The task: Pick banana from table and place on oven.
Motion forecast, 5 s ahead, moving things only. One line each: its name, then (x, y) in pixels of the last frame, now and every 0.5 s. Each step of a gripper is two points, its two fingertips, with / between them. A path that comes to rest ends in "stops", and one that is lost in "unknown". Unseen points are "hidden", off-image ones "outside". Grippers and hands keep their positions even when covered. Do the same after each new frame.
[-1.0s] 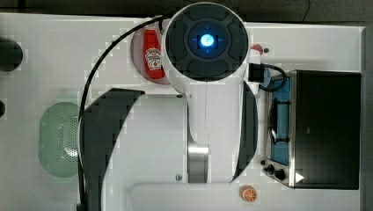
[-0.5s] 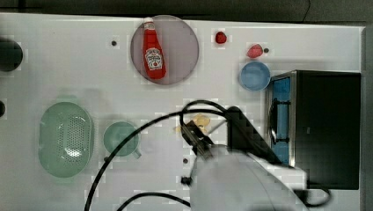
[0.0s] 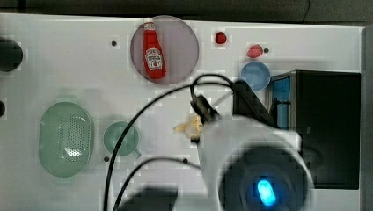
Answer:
peeled yellow banana: (193, 126) (193, 126) (193, 126) hidden hidden hidden hidden hidden (177, 145) stops
gripper: (228, 145)/(204, 110) (209, 143)/(191, 120) (202, 135)/(187, 115) (199, 135)/(183, 117) (191, 129)/(182, 119) (190, 133)/(184, 126) (197, 132)/(190, 124) (236, 111)/(227, 97) (317, 114)/(309, 103) (344, 140)/(334, 131) (351, 142)/(327, 124)

